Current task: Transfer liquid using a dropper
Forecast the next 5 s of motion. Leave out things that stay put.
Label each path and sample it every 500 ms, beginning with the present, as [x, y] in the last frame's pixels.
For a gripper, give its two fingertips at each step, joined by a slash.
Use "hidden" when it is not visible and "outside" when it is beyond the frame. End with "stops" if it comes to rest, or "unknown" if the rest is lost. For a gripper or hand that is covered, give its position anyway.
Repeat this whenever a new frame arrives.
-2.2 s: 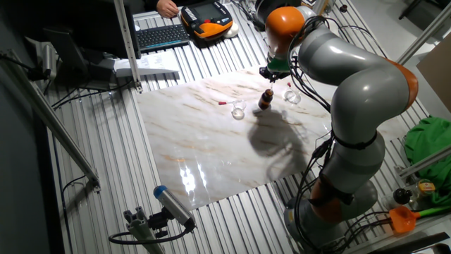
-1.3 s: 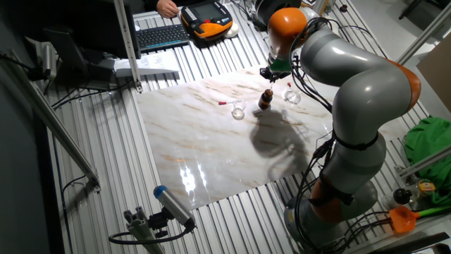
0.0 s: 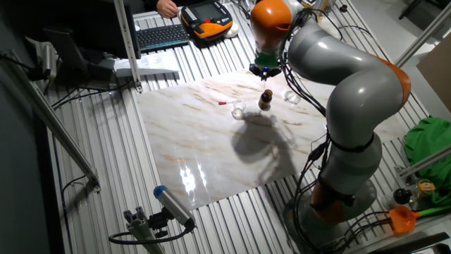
glass dropper with red bulb: [264, 82] [263, 84] [259, 85] [254, 86] [248, 87] [243, 92] [240, 96] [240, 98] [239, 101] [238, 104] [238, 106]
gripper: [262, 79]/[264, 79] [262, 79]/[264, 79] [262, 79]/[264, 79] [255, 79]/[257, 80] [245, 83]/[247, 83] [240, 88]/[242, 88] [238, 92]/[240, 92] [238, 93]/[240, 94] [238, 95]/[240, 96] [238, 98]/[239, 98] [237, 99]/[239, 100]

